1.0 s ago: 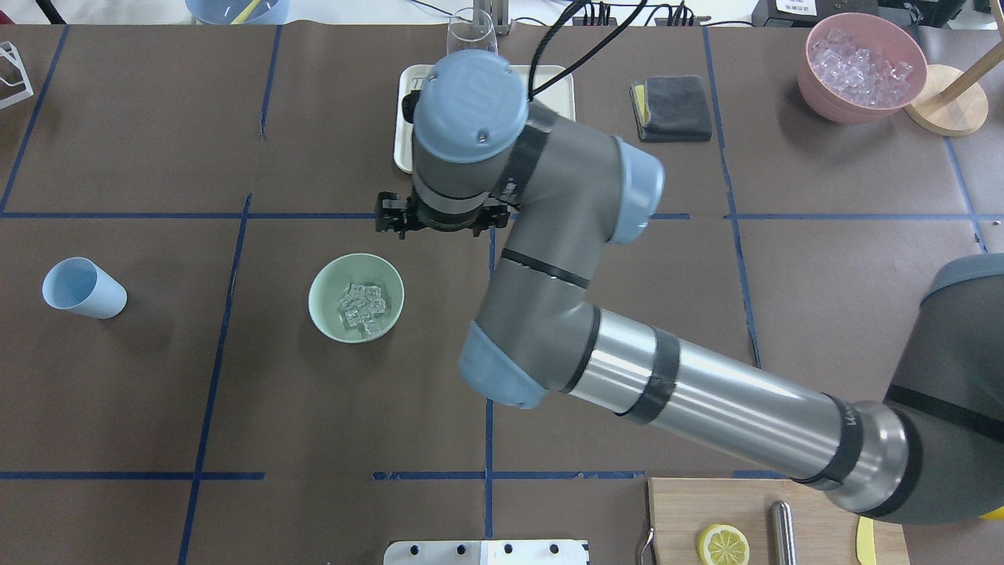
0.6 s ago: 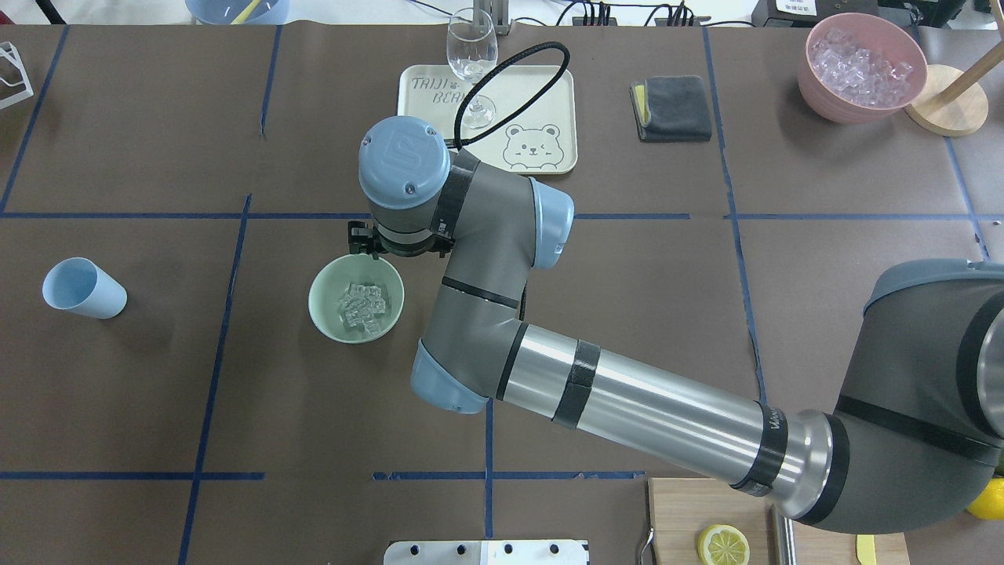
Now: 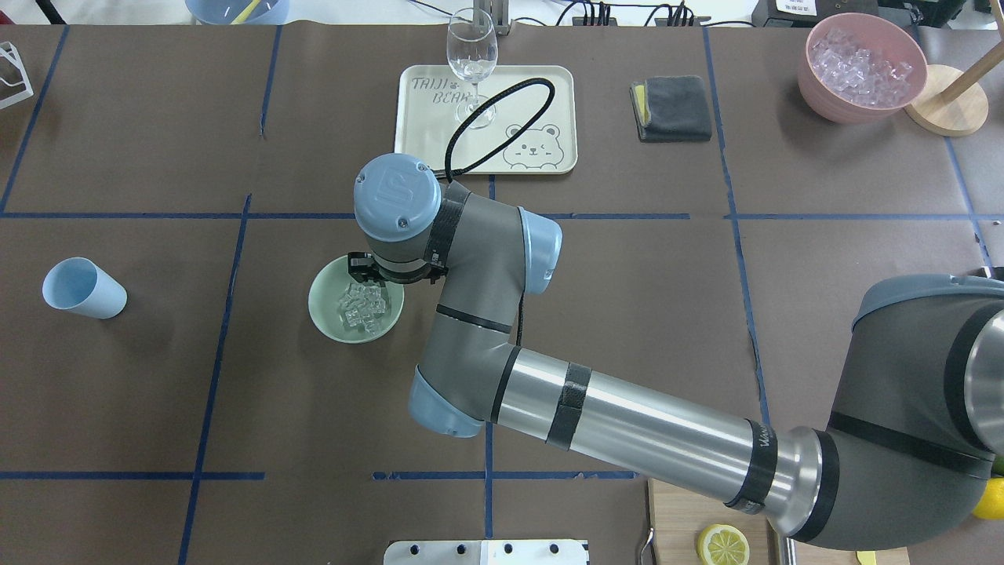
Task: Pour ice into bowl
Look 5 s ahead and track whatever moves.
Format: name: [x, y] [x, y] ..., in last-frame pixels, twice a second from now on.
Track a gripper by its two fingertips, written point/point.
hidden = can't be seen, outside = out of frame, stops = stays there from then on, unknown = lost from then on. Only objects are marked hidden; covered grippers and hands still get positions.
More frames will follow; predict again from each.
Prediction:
green bowl with ice: [356, 298] [356, 289] [362, 277] [478, 222] [668, 195] [763, 247] [836, 288] stops
robot's right gripper: [383, 290]/[427, 287] [400, 297]/[403, 297] [404, 272]/[407, 272] [519, 211]/[521, 211] [716, 184]/[718, 184] [840, 251]/[842, 250] [867, 277]/[868, 276] [865, 277]/[870, 275] [909, 242]/[943, 228] outside outside

